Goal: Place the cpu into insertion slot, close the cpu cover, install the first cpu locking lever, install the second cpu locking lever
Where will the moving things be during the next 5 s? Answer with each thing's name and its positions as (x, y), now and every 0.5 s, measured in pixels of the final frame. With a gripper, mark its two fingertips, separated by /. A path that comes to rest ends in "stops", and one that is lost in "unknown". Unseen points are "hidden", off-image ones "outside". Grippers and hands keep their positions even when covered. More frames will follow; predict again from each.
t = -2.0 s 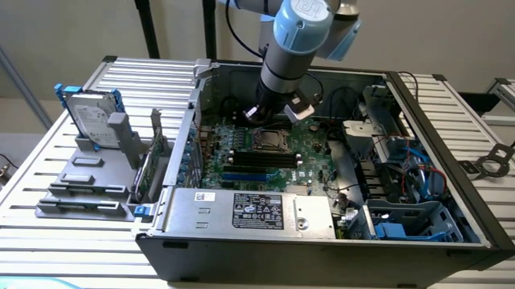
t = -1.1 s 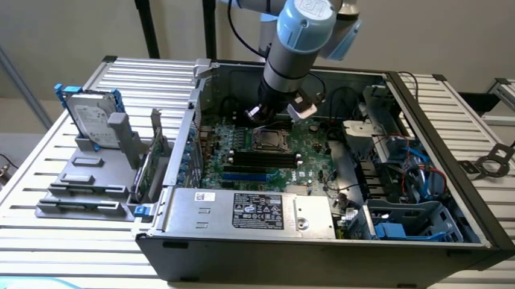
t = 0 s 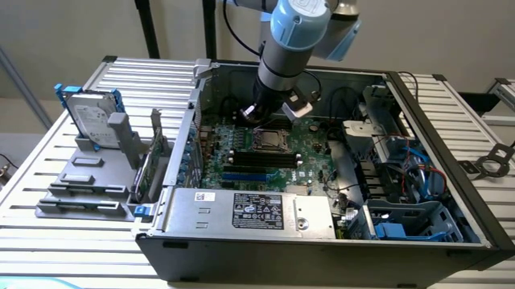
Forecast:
gripper: (260, 127)/(260, 126) (261, 127)/(261, 127) (263, 127)/(263, 127) (264, 128)/(264, 128) (266, 129)/(266, 129) (267, 130)/(268, 129) (269, 130)/(269, 130) (270, 131)/(271, 131) (271, 131)/(271, 131) (268, 130)/(268, 129) (264, 128)/(264, 128)

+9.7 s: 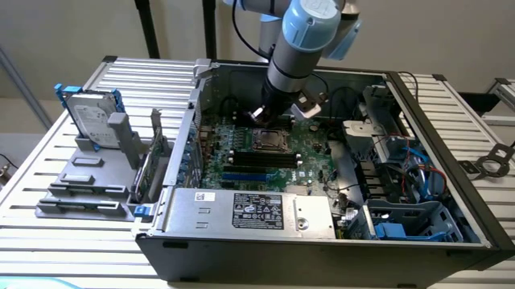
gripper: (267, 130)/(267, 129) (268, 130)/(269, 130) (271, 131)/(271, 131) (274, 131)/(274, 131) (275, 131)/(276, 131) (276, 131)/(276, 131) (277, 132)/(277, 132) (277, 132)/(277, 132) (277, 130)/(278, 130) (274, 129)/(275, 129) (272, 128)/(272, 128)

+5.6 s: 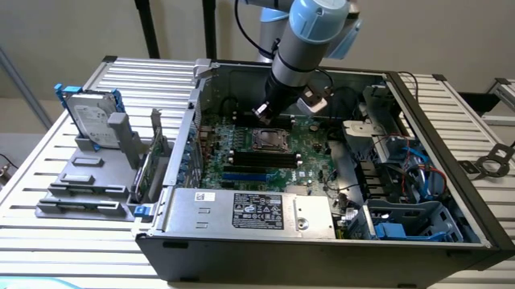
gripper: (269, 127)/(269, 126) (268, 127)/(268, 126) (268, 127)/(268, 126) (268, 127)/(268, 126) (268, 128)/(268, 128) (268, 132)/(268, 131) (268, 132)/(268, 131) (268, 134)/(268, 134) (266, 137)/(266, 137) (264, 139)/(264, 139) (260, 140)/(260, 140)

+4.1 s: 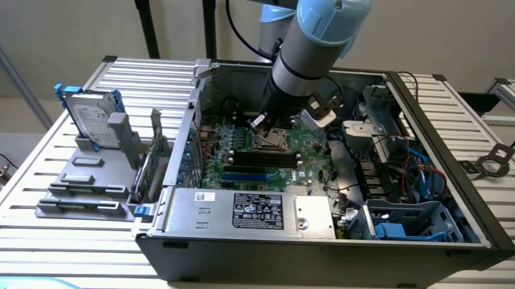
gripper: (266, 137)/(266, 137) (263, 139)/(263, 139) (259, 140)/(259, 140) (255, 142)/(255, 142) stops

